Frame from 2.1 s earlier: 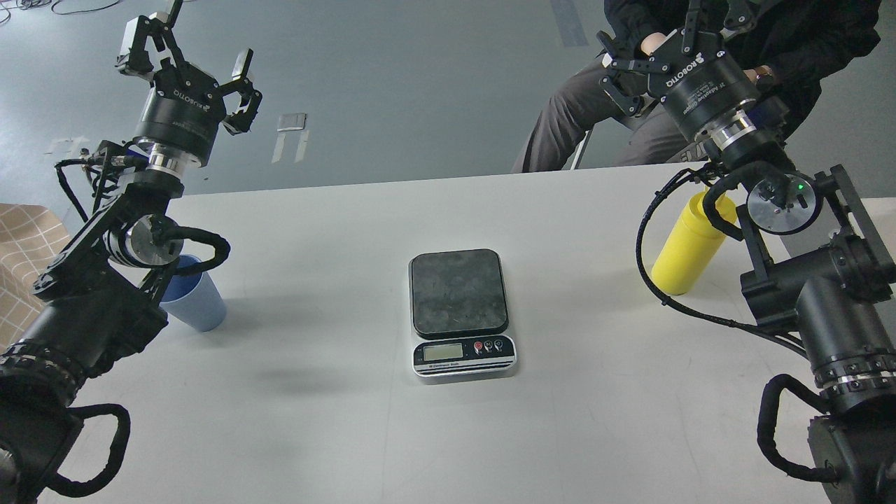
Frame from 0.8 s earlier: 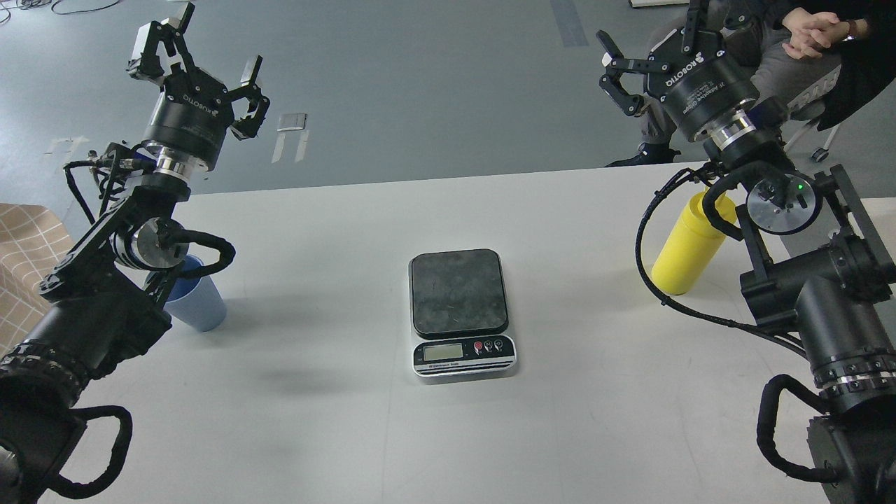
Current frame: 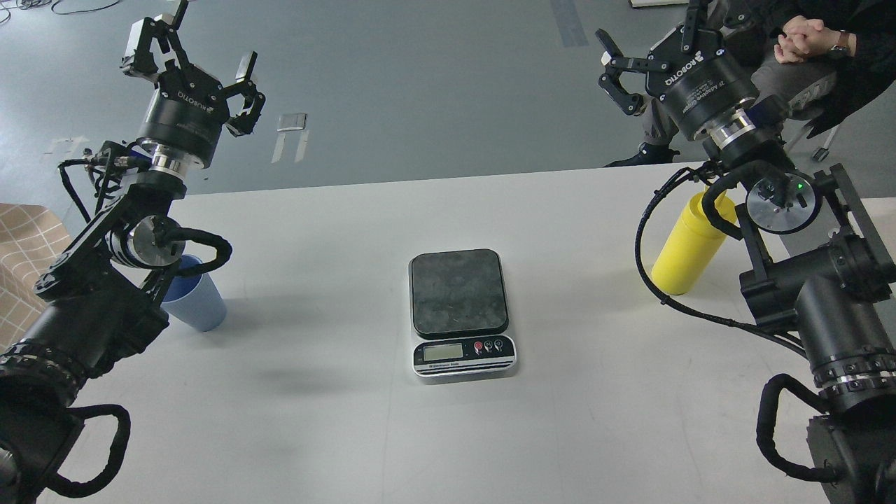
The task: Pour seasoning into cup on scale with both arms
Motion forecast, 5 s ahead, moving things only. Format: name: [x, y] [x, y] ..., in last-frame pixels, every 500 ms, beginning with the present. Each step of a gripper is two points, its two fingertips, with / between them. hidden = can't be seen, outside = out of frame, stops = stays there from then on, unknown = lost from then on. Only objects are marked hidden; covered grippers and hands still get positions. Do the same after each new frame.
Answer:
robot's left gripper: [180, 4]/[246, 51] [180, 3]/[246, 50] [182, 4]/[248, 51] [182, 5]/[248, 51] [181, 3]/[247, 50] [181, 2]/[246, 50] outside/[248, 41] [270, 62]/[248, 79] [213, 150]/[163, 127] [169, 221]/[118, 203] [171, 257]/[125, 247]

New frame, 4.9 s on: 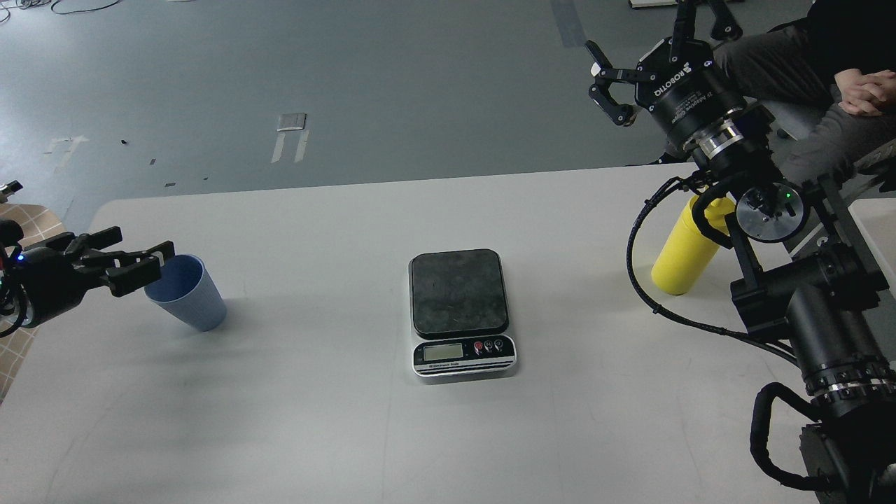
blue ribbed cup: [188, 293] [188, 293] [188, 293] [193, 267] [240, 211] [381, 200] [462, 237] [463, 247] [463, 258] stops
robot's left gripper: [170, 246]/[123, 235] [171, 266]/[132, 261] [156, 269]/[154, 268] [160, 268]/[160, 268] [215, 169]/[215, 169] [379, 174]/[379, 174] [456, 207]/[456, 207] [462, 229]/[462, 229] [458, 227]/[458, 227] [452, 230]/[452, 230] [457, 234]/[448, 226]
robot's right gripper: outside/[592, 39] outside/[593, 40] outside/[594, 40] outside/[594, 40] outside/[595, 38] outside/[600, 33] stops

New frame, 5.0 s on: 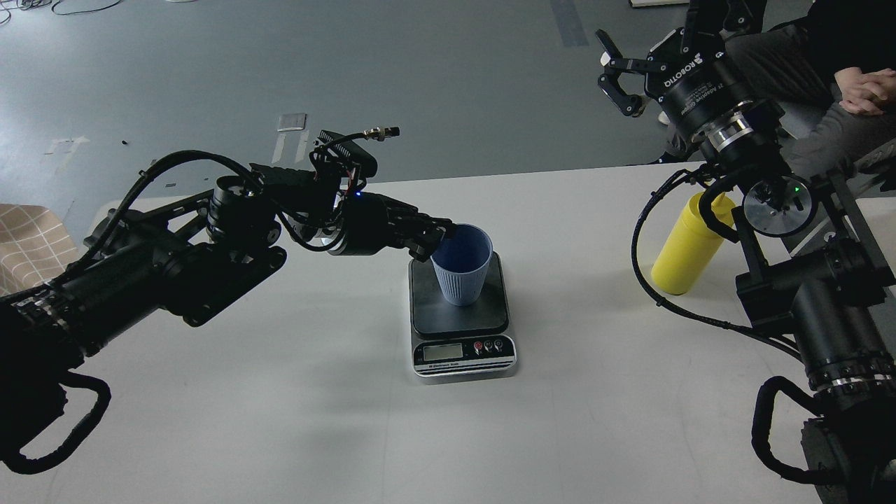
robot's left gripper: [458, 234]/[448, 226] [469, 227]/[439, 207] [464, 120]/[431, 128] outside/[269, 36] [125, 63]/[195, 100] [119, 63]/[190, 100] [117, 57]/[190, 95] [113, 56]/[186, 94] stops
robot's right gripper: outside/[603, 28] outside/[603, 27] outside/[603, 26] outside/[601, 32] outside/[599, 37] outside/[672, 15] [881, 167]/[792, 197] [806, 275]/[735, 285] [773, 269]/[707, 278] [750, 241]/[688, 248] [726, 223]/[669, 231]

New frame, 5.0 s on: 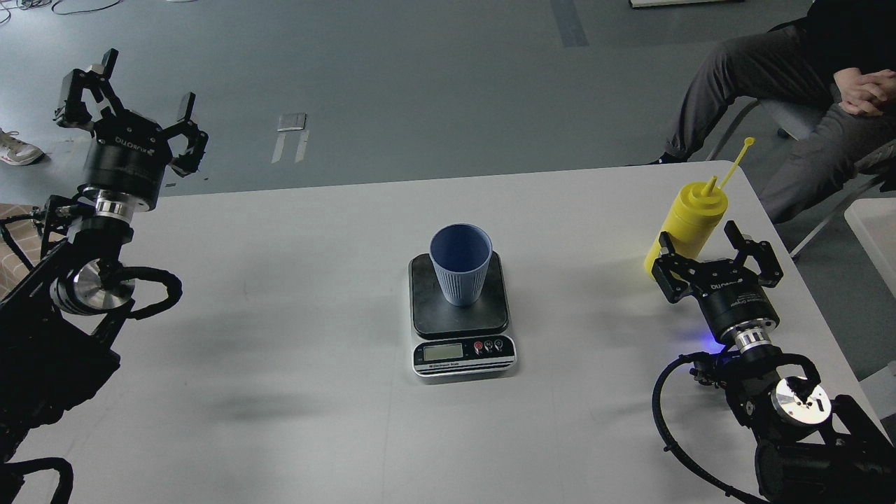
yellow squeeze bottle: [687, 230] [687, 223] [664, 104] [564, 54] [516, 89] [510, 130] [496, 129] [489, 143] [506, 124] [598, 68] [704, 121]
robot's right gripper: [722, 222]/[668, 229] [689, 203]/[687, 203] [649, 84]/[647, 86] [534, 64]/[535, 67] [489, 117]/[493, 118] [490, 159]/[493, 159] [476, 157]/[476, 157] [472, 169]/[472, 169] [472, 138]/[472, 138] [594, 39]/[594, 39] [704, 106]/[704, 106]

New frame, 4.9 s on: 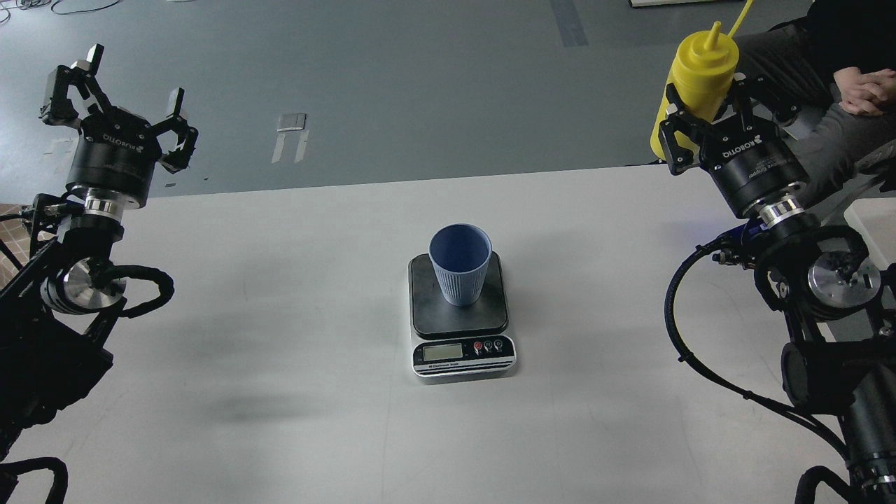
yellow squeeze bottle: [694, 95] [709, 168] [709, 213] [710, 251] [708, 260] stops
robot's left gripper: [96, 49]/[172, 87] [99, 49]/[175, 87] [100, 49]/[176, 87] [99, 49]/[175, 87] [98, 47]/[174, 85] [97, 47]/[174, 85] [96, 47]/[172, 85] [97, 47]/[174, 86] [104, 34]/[181, 74] outside/[205, 0] outside
robot's right gripper: [693, 77]/[693, 77] [752, 187]/[752, 187] [716, 214]/[716, 214] [714, 232]/[714, 232] [747, 242]/[685, 246] [752, 241]/[688, 246] [759, 254]/[692, 262] [745, 239]/[672, 256] [816, 31]/[724, 93] outside outside

